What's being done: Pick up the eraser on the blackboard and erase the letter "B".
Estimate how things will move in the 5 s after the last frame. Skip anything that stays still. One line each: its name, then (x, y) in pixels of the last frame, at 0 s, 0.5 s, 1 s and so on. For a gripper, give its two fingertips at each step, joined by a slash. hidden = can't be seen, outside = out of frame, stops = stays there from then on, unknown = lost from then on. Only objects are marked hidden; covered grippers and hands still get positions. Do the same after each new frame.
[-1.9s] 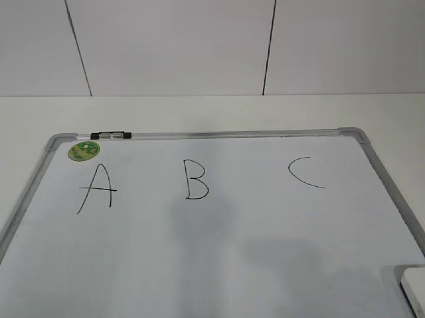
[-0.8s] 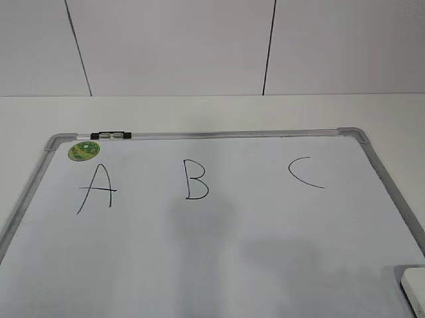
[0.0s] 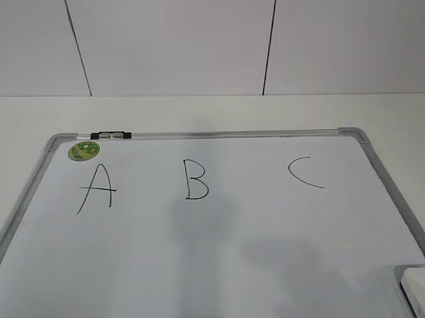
left gripper: outside outside outside outside outside (12, 207)/(7, 205) (15, 212)/(9, 211) (18, 218)/(12, 217) stops

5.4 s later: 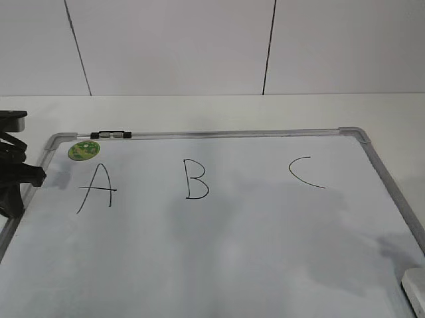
white eraser: (420, 295) (420, 295) (420, 295) (420, 295) (420, 295) (421, 295) (421, 295) (422, 281) (422, 261) (420, 229) (410, 201)
right gripper: outside outside outside (419, 316)/(424, 308) (417, 317)/(424, 311) (420, 317)/(424, 311) (421, 317)/(424, 311) (422, 308)/(424, 300) (421, 289)/(424, 280) (415, 247)/(424, 238) (393, 203)/(424, 193)

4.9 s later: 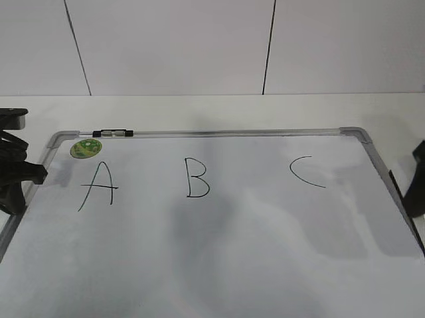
white eraser: (418, 209) (362, 173) (289, 158) (254, 168) (246, 172) (222, 185) (195, 203) (228, 181) (239, 169) (209, 168) (176, 167)
right gripper: (409, 215)/(424, 205) (335, 173)/(388, 163) (265, 159)/(313, 148) (233, 168)/(275, 157) (224, 173)/(265, 162) (201, 187)/(240, 172) (174, 207)/(213, 186) (207, 185)/(245, 167) (219, 173)/(256, 157) (189, 172)/(225, 155) (157, 171)/(191, 152)

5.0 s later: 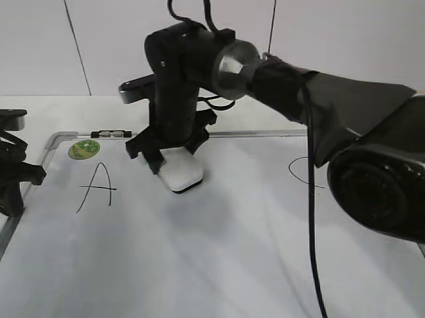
white eraser: (175, 168) (192, 157) (215, 150) (190, 163) (173, 172) (196, 160) (210, 132) (268, 121) (343, 150) (398, 196) (395, 197)
left gripper: (18, 216)/(12, 216) (18, 216)/(12, 216) (27, 208)/(21, 208) (23, 211)/(17, 211) (22, 213)/(16, 213) stops
right gripper: (155, 172)/(190, 153) (172, 160)/(207, 145) (197, 152)/(233, 140) (169, 166)/(206, 150) (152, 176)/(190, 158) (175, 163)/(212, 147) (188, 135)/(229, 120) (242, 122)/(288, 108) (315, 148)/(366, 137) (369, 192)/(423, 185) (368, 194)/(421, 188)

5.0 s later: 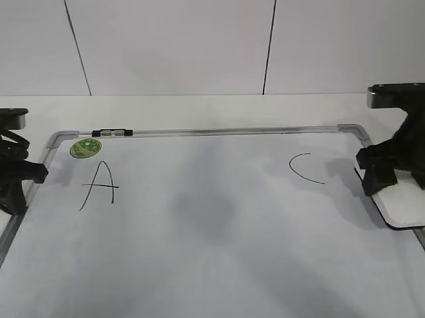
white eraser: (396, 197) (389, 198) (389, 198) (389, 198) (386, 201) stops
left gripper: (21, 214)/(15, 214) (21, 214)/(15, 214) (21, 214)/(15, 214) (21, 214)/(15, 214) (21, 214)/(15, 214) (20, 215)/(14, 215) (20, 215)/(14, 215) (19, 214)/(14, 214) (19, 213)/(14, 211) (1, 217)/(1, 216) outside
right gripper: (369, 194)/(422, 187) (365, 198)/(417, 191) (365, 198)/(417, 191) (365, 198)/(417, 191) (364, 198)/(411, 194) (373, 182)/(420, 179) (380, 187)/(424, 182) (375, 178)/(423, 175) (369, 166)/(420, 168) (394, 127)/(424, 130) outside

